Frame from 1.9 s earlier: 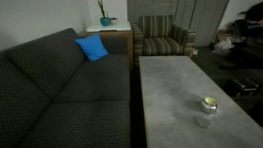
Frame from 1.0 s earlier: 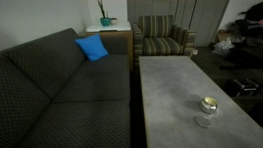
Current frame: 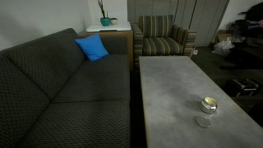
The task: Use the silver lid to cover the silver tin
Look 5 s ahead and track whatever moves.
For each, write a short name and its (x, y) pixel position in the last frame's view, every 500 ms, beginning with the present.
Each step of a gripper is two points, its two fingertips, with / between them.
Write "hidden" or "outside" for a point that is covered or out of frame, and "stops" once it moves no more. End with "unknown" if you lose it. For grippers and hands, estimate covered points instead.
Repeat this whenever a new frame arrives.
gripper: outside outside outside outside/(253, 32) outside/(243, 57) (261, 59)/(240, 57) (245, 84)/(222, 86) (235, 104)/(215, 106) (231, 104)/(211, 106) (220, 110)/(202, 114) (217, 118)/(198, 122)

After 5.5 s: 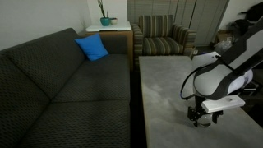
silver lid: (203, 122) (203, 122) (204, 122) (204, 122) (205, 122) (203, 121) (199, 118) (195, 116) (195, 116) (193, 113) (192, 111)
gripper: (213, 122)/(196, 126) (212, 122)/(196, 126) (212, 123)/(196, 126) (212, 123)/(196, 127) (213, 125)/(196, 127) (209, 126)/(195, 126) (204, 126)/(196, 126) (197, 126)/(197, 126) (206, 125)/(197, 125) (212, 121)/(195, 121) (207, 116)/(191, 117)

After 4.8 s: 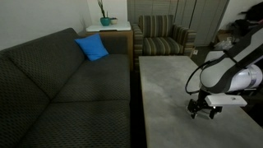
gripper: (210, 117)/(193, 118) (204, 115)/(188, 116) (202, 110)/(187, 111) (203, 109)/(188, 110) (202, 108)/(187, 110) (195, 108)/(180, 108) (196, 110)/(181, 109) (196, 113)/(181, 110) (197, 114)/(182, 110) stops

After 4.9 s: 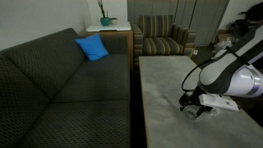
silver lid: (192, 114) (197, 118) (202, 120) (204, 121) (204, 121) (204, 121) (203, 121) (203, 121) (205, 123) (207, 124) (207, 124)
gripper: (197, 114)/(182, 111) (202, 117)/(185, 114) (208, 120)/(191, 118) (215, 114)/(195, 113) (216, 110)/(197, 110) (211, 111)/(194, 112) (205, 118)/(189, 118) (204, 117)/(188, 118) (208, 122)/(190, 122) (209, 121)/(192, 121) (210, 118)/(192, 119)

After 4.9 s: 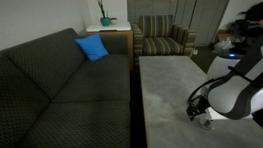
gripper: (209, 119)/(191, 119) (216, 119)/(197, 120) (219, 118)/(200, 118) (212, 116)/(196, 115) (211, 120)/(195, 121) (210, 120)/(194, 120) (201, 119)/(195, 120) (200, 119)/(192, 119) (201, 121)/(185, 121) (203, 122)/(186, 122) (204, 121)/(187, 121)

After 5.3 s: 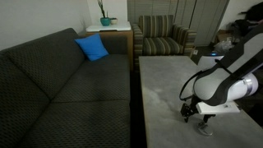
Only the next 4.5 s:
silver lid: (205, 129) (205, 129) (205, 129) (205, 129) (205, 129) (206, 130) (211, 132) (215, 134) stops
gripper: (204, 121)/(187, 121) (204, 121)/(186, 121) (205, 121)/(187, 121) (206, 122)/(188, 121) (207, 124)/(189, 121) (211, 126)/(192, 123) (223, 132)/(204, 131) (224, 134)/(207, 133) stops

